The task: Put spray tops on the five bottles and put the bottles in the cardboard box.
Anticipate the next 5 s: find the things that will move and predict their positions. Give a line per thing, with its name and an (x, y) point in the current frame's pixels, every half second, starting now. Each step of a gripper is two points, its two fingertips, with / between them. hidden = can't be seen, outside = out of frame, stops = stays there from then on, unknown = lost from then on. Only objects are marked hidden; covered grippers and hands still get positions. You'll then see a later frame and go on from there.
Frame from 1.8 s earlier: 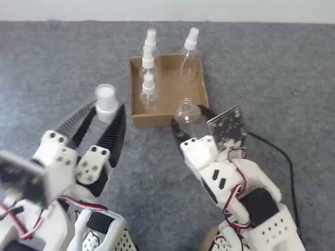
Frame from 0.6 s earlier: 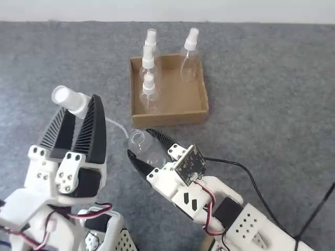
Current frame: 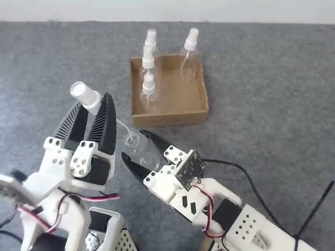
white spray top: (90, 100) (98, 102) (119, 113) (134, 134) (135, 137) (135, 140) stops
clear plastic bottle: (143, 151) (144, 151) (147, 149) (150, 153) stops
left gripper: (84, 98)/(107, 93) (92, 99)/(115, 95) (111, 106)/(135, 107) (117, 106)/(150, 112) (109, 108)/(141, 112) (103, 109)/(133, 111) (102, 109)/(132, 111) (99, 107)/(131, 109) (91, 106)/(127, 108) (90, 109)/(127, 110) (87, 110)/(125, 110)
right gripper: (122, 152)/(140, 131) (123, 152)/(140, 130) (126, 153)/(143, 129) (129, 157)/(146, 131) (129, 156)/(146, 133) stops

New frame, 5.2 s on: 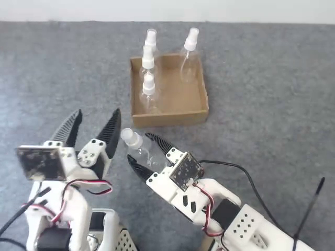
white spray top: (131, 138) (130, 138) (144, 149) (160, 146) (180, 121) (191, 100) (193, 86) (194, 72) (195, 70) stops
clear plastic bottle: (149, 155) (148, 155) (148, 154) (155, 145) (172, 120) (184, 103) (187, 96) (190, 89) stops
left gripper: (80, 109)/(119, 108) (87, 116)/(121, 113) (103, 121)/(135, 122) (86, 121)/(119, 120) (61, 126)/(93, 118) (57, 132)/(88, 122) (59, 136)/(90, 126) (61, 139)/(92, 130) stops
right gripper: (127, 155)/(145, 133) (126, 156)/(144, 134) (127, 157)/(144, 134) (135, 147)/(153, 128) (155, 120)/(178, 105) (168, 103)/(192, 91) (173, 97)/(196, 87) (179, 92)/(200, 84) (181, 91)/(202, 85) (182, 92)/(203, 86) (178, 95)/(203, 88)

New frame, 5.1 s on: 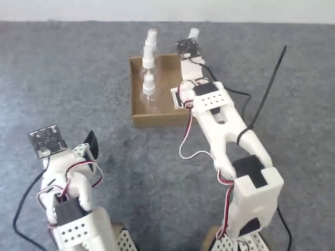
left gripper: (62, 140)/(92, 130) (62, 140)/(92, 130) (64, 139)/(91, 130) (71, 138)/(85, 133) (77, 137)/(85, 134) (84, 136)/(91, 134) (88, 136)/(96, 135) (92, 136)/(99, 135) (99, 142)/(106, 141) (99, 151)/(105, 151) (95, 152)/(102, 151)
right gripper: (177, 96)/(203, 88) (179, 95)/(206, 88) (187, 101)/(212, 94) (196, 115)/(217, 108) (202, 132)/(220, 127) (208, 143)/(220, 141) (219, 142)/(230, 141) (228, 149)/(238, 149) (227, 160)/(237, 161) (227, 170)/(236, 172) (227, 170)/(236, 172)

